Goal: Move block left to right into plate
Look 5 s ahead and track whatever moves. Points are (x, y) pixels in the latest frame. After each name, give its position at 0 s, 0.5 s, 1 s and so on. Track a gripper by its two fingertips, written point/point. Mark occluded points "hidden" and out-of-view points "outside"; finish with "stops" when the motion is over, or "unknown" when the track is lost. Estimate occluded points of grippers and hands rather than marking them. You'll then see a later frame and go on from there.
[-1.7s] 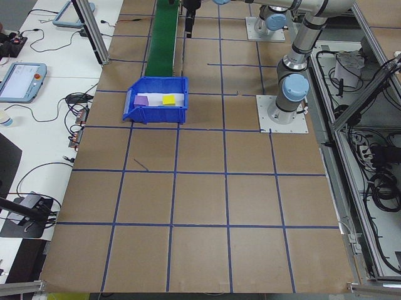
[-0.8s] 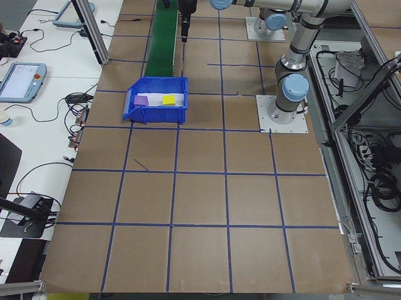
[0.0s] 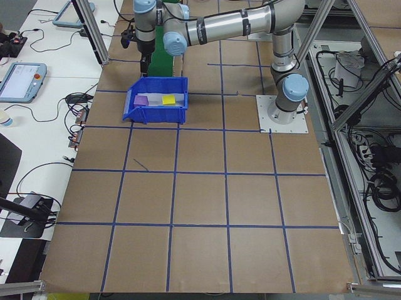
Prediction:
purple block: (141, 101) (141, 101) (141, 101) (142, 97) (143, 90) (145, 82) (152, 70) (160, 59) (160, 60) (160, 57) (160, 55)
black robot gripper: (143, 77)/(145, 71) (140, 89)/(142, 82) (137, 100)/(139, 94) (137, 103)/(138, 96) (138, 95)/(140, 89) (140, 88)/(141, 82) (147, 76)/(148, 70) (156, 64)/(157, 59) (155, 67)/(156, 61) (151, 72)/(153, 66) (148, 77)/(149, 71)

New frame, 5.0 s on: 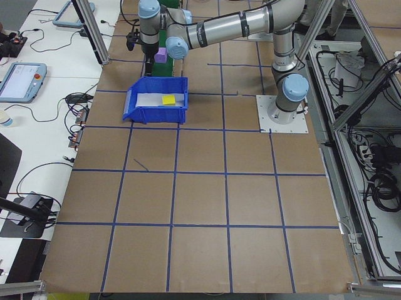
purple block: (160, 55) hidden hidden hidden (162, 41) hidden hidden hidden hidden hidden hidden
yellow block: (169, 101) (169, 101) (169, 101) (169, 101) (166, 93) (160, 75) (157, 60) (162, 61) (160, 61) (159, 59) (159, 55)
black robot gripper: (148, 77)/(149, 71) (154, 89)/(155, 83) (161, 101)/(161, 95) (164, 104)/(165, 98) (164, 98)/(165, 93) (159, 80)/(159, 74) (155, 65)/(156, 59) (161, 65)/(161, 60) (158, 62)/(159, 56) (161, 57)/(161, 51) (170, 51)/(171, 46)

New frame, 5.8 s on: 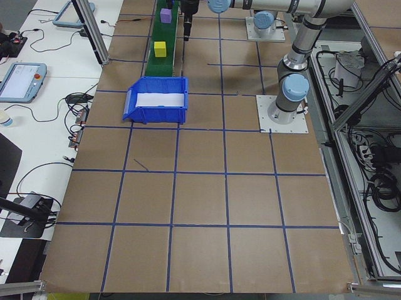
purple block: (166, 16) (166, 12) (167, 9) (167, 5) (168, 2) hidden hidden hidden hidden hidden hidden
yellow block: (160, 49) (161, 45) (161, 41) (162, 38) (162, 34) (163, 31) (163, 28) (164, 25) (164, 22) (165, 19) (165, 15)

